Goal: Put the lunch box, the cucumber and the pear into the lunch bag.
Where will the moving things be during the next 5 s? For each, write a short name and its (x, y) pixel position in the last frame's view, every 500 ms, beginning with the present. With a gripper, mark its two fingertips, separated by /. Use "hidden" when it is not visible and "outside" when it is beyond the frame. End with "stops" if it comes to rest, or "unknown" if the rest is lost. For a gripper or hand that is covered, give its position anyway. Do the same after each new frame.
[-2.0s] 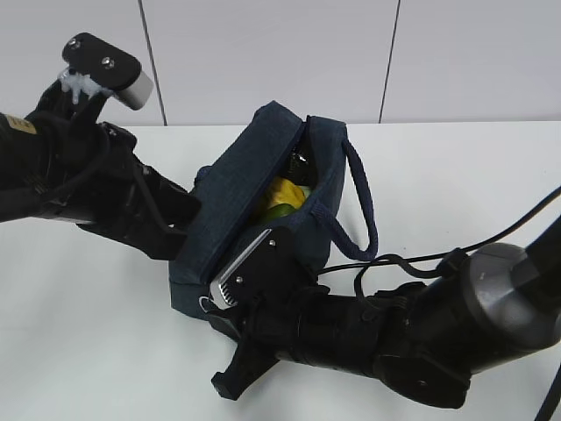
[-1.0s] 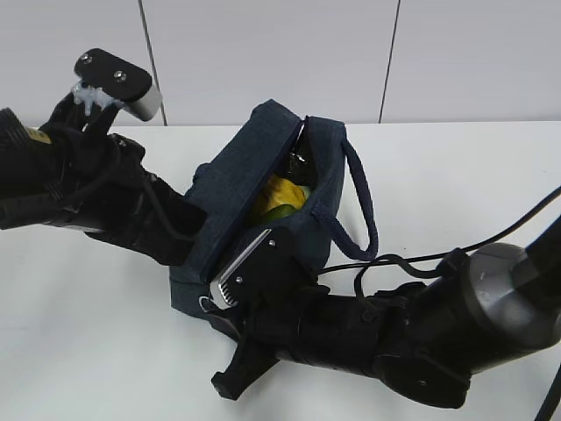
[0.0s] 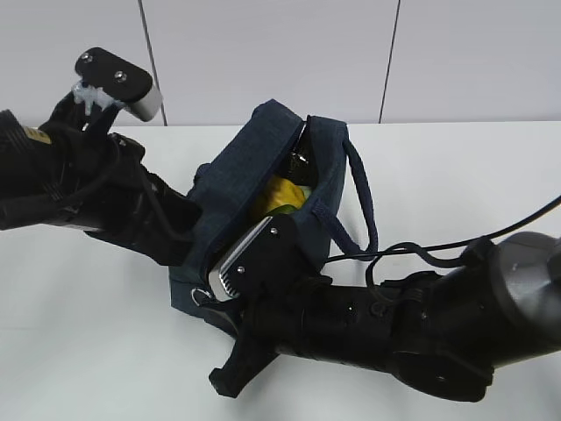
robot's right gripper: (203, 316)/(203, 316) (217, 322)/(217, 322) (210, 287)/(210, 287) (210, 246)/(210, 246) (224, 218)/(224, 218) (244, 198)/(244, 198) (251, 193)/(251, 193) (232, 207)/(232, 207) (221, 204)/(221, 204) (229, 192)/(229, 192) (252, 166)/(252, 166)

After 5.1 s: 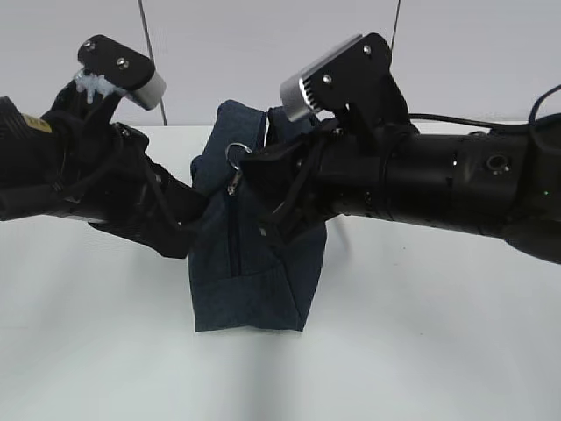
dark blue lunch bag: (258, 220) (256, 221) (252, 220) (245, 220) (242, 227) (242, 233) (245, 235) (248, 237) (252, 238) (258, 240) (258, 244)
robot's left gripper: (206, 215)/(206, 215) (206, 217)/(206, 217) (203, 216)/(213, 223) (197, 235)/(222, 252) (205, 233)/(221, 242) (218, 260)/(219, 260) (215, 267)/(216, 267) (216, 269)/(216, 270) (215, 275)/(216, 275) (209, 273)/(210, 274) (205, 270)/(206, 270)
robot's right gripper: (251, 161)/(251, 161) (238, 163)/(238, 163) (224, 177)/(224, 177) (218, 174)/(218, 174) (200, 174)/(200, 174) (210, 175)/(210, 175) (232, 143)/(232, 143) (288, 99)/(288, 99) (296, 80)/(296, 80) (327, 85)/(327, 85) (349, 89)/(349, 89)

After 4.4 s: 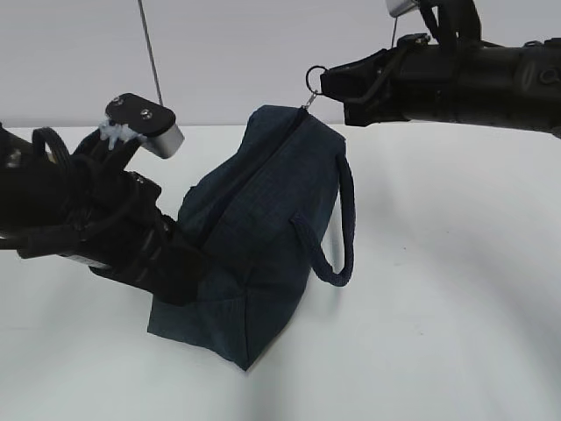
dark blue lunch bag: (258, 239) (258, 243) (258, 247) (256, 250) (250, 250) (243, 251) (240, 251) (236, 252) (232, 252) stops
robot's left gripper: (212, 274)/(213, 274) (204, 274)/(205, 275) (203, 276)/(204, 277) (196, 262)/(216, 281) (201, 162)/(230, 178) (240, 138)/(269, 149) (262, 133)/(285, 140) (270, 140)/(273, 141) (268, 144)/(270, 145) stops
robot's right gripper: (328, 78)/(328, 78) (341, 88)/(341, 88) (345, 94)/(345, 94) (338, 102)/(338, 102) (330, 105)/(330, 105) (324, 106)/(324, 106) (320, 108)/(320, 108) (320, 110)/(320, 110) (318, 114)/(318, 114) (320, 102)/(320, 102) (326, 125)/(326, 125)

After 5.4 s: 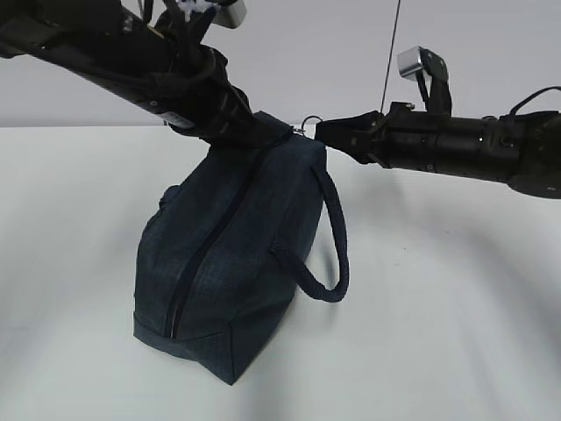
dark blue lunch bag: (231, 248) (228, 245) (225, 234) (222, 223) (220, 220) (219, 225) (220, 225) (222, 225) (223, 225) (223, 225) (219, 223)
robot's left gripper: (263, 135)/(265, 136) (261, 128)/(263, 129) (259, 122)/(260, 123) (262, 107)/(263, 107) (264, 106)/(266, 107) (264, 110)/(265, 110) (268, 117)/(270, 118) (270, 117)/(272, 118) (272, 118)/(273, 119) (269, 113)/(277, 117) (237, 90)/(265, 107)
robot's right gripper: (321, 133)/(321, 133) (320, 132)/(320, 132) (317, 117)/(317, 117) (323, 129)/(323, 129) (329, 146)/(329, 146) (325, 160)/(325, 160) (325, 163)/(325, 163) (325, 164)/(328, 163) (322, 162)/(332, 160) (333, 165)/(344, 162) (349, 164)/(365, 159)

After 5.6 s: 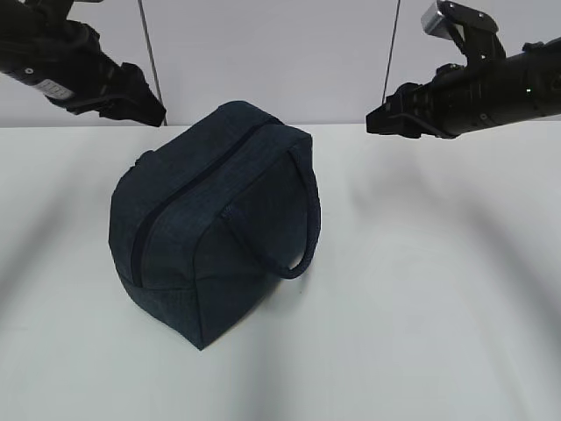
robot's left gripper: (133, 113)/(162, 118) (103, 150)/(132, 153) (77, 167)/(108, 173) (77, 164)/(108, 170) (78, 161)/(109, 167) (82, 161)/(113, 165) (82, 156)/(113, 161) (87, 154)/(119, 157) (88, 153)/(119, 156) (88, 156)/(119, 159) (59, 125)/(92, 130)
robot's right gripper: (365, 125)/(387, 125) (357, 126)/(378, 129) (362, 137)/(383, 139) (349, 161)/(369, 167) (329, 174)/(346, 183) (355, 118)/(377, 122) (432, 88)/(460, 78) (544, 153)/outside (463, 219)/(483, 213) (431, 199)/(450, 191) (450, 168)/(472, 159)

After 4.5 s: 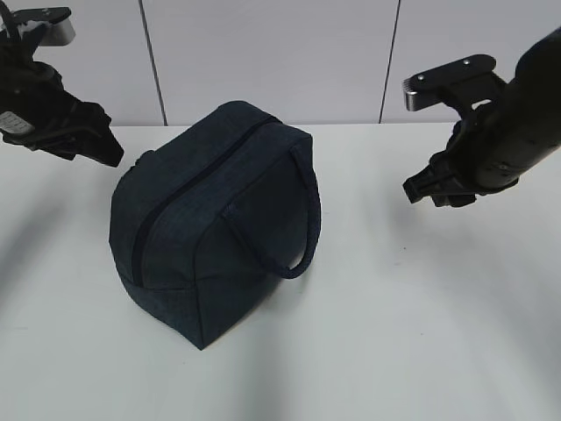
robot's left gripper: (88, 156)/(119, 159) (61, 126)/(93, 131) outside/(33, 110) outside outside stops
robot's right gripper: (432, 200)/(451, 192) (448, 168)/(470, 159) (508, 133)/(532, 124) outside outside outside stops

